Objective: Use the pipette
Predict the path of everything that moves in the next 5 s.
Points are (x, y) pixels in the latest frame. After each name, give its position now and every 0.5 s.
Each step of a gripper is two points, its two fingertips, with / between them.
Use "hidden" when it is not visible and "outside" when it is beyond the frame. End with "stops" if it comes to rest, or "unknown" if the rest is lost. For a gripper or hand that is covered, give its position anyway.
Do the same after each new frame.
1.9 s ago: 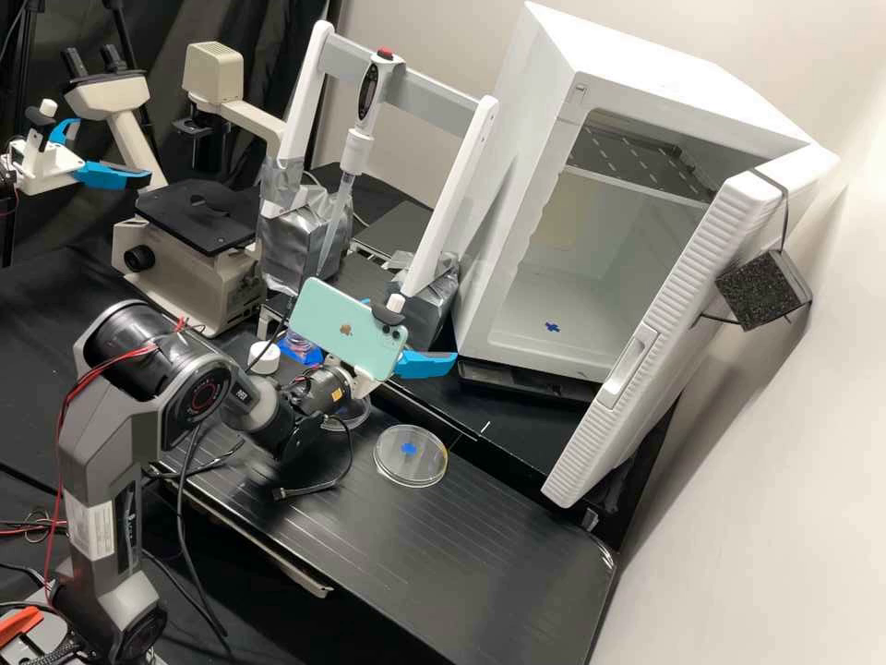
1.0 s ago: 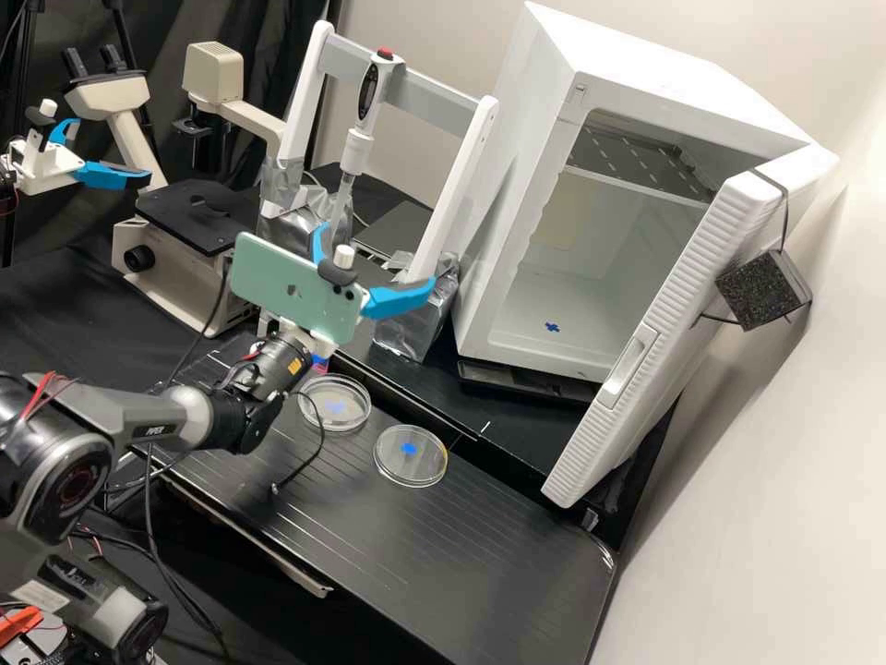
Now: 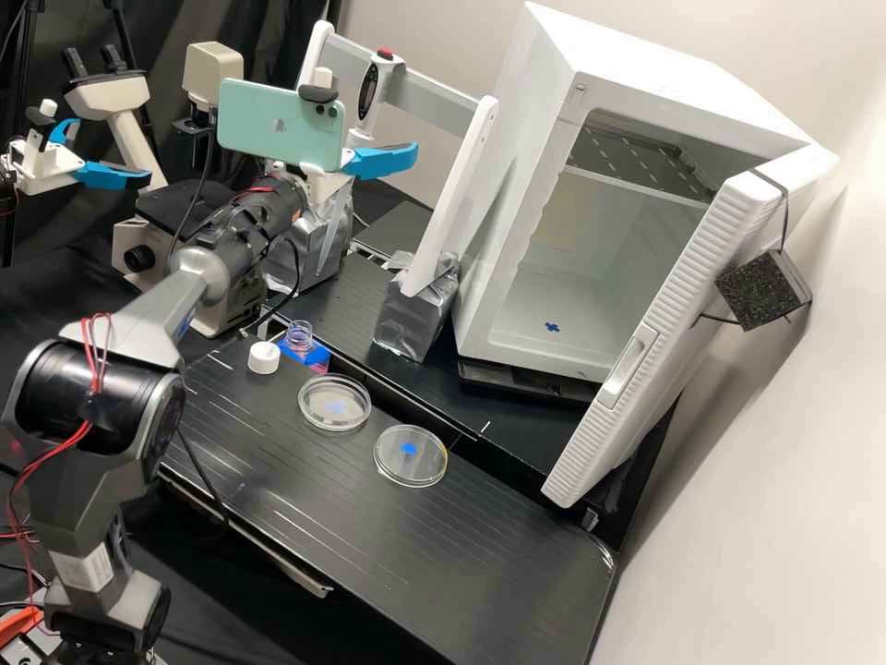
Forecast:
white pipette with red button: (357, 144) (357, 144) (357, 144) (357, 144) (358, 144) (362, 145) (363, 146) (365, 141) (377, 125) (380, 136) (363, 167)
robot's right gripper: (410, 149)/(314, 121) (379, 137)/(354, 132) (381, 145)/(355, 139) (387, 149)/(362, 142) (387, 149)/(361, 142) (387, 149)/(362, 141) (387, 149)/(362, 142) (385, 148)/(360, 139) (401, 125)/(375, 115) (411, 145)/(384, 130) (380, 172)/(353, 159)

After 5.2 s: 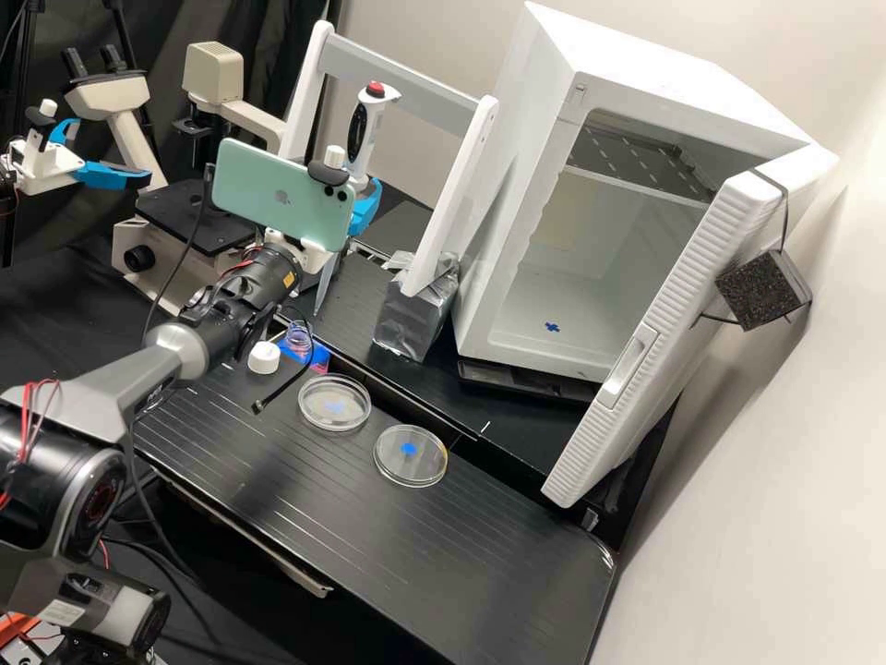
white pipette with red button: (352, 184) (350, 190) (340, 212) (334, 234) (321, 251) (316, 264) (323, 243) (324, 225) (359, 242) (352, 244) (345, 246)
robot's right gripper: (377, 189)/(349, 176) (374, 192)/(347, 179) (364, 208)/(338, 195) (358, 237)/(333, 224) (340, 251)/(315, 239) (341, 273)/(318, 262) (354, 243)/(328, 230) (341, 213)/(312, 198) (390, 247)/(361, 231) (400, 252)/(370, 236) (373, 247)/(343, 235)

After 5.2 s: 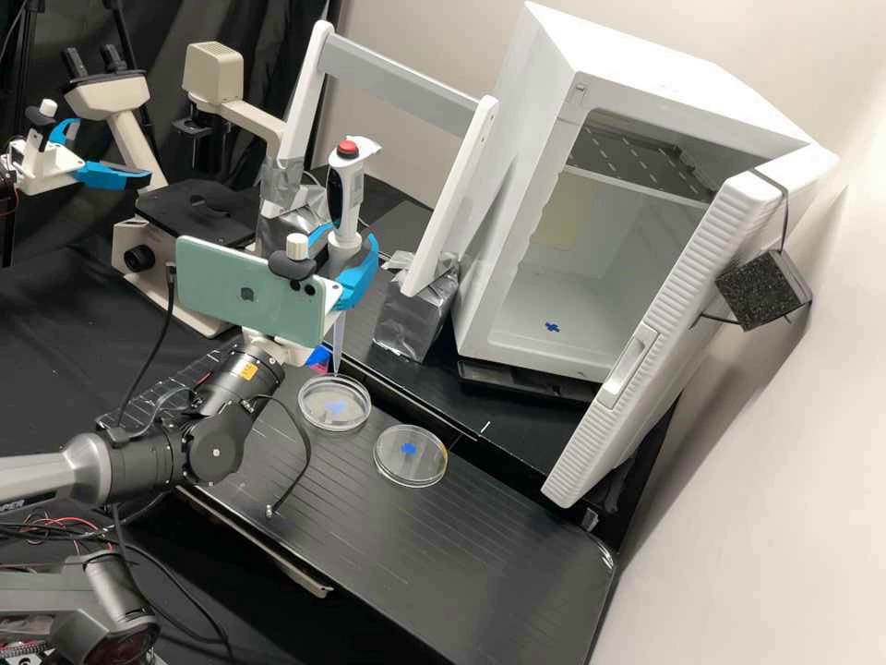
white pipette with red button: (342, 247) (343, 238) (338, 237) (348, 213) (367, 139) (370, 94) (379, 109) (372, 123) (352, 122) (368, 136) (369, 144)
robot's right gripper: (376, 250)/(346, 238) (374, 241)/(343, 231) (369, 237)/(339, 228) (371, 228)/(340, 220) (401, 138)/(369, 131) (396, 86)/(365, 79) (404, 110)/(375, 103) (357, 138)/(328, 132) (370, 114)/(341, 108) (385, 137)/(357, 129) (422, 161)/(325, 128)

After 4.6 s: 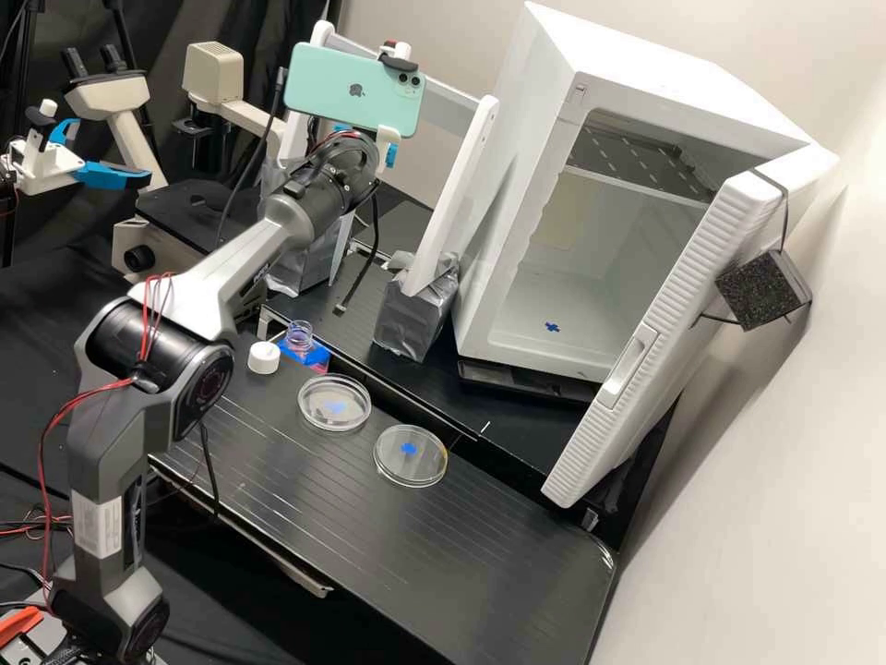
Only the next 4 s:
robot's right gripper: (388, 142)/(360, 133) (421, 164)/(326, 131) (419, 156)/(320, 120) (405, 241)/(304, 200) (411, 359)/(315, 300) (418, 359)/(323, 288) (456, 292)/(358, 219) (430, 189)/(317, 137) (425, 299)/(334, 233)

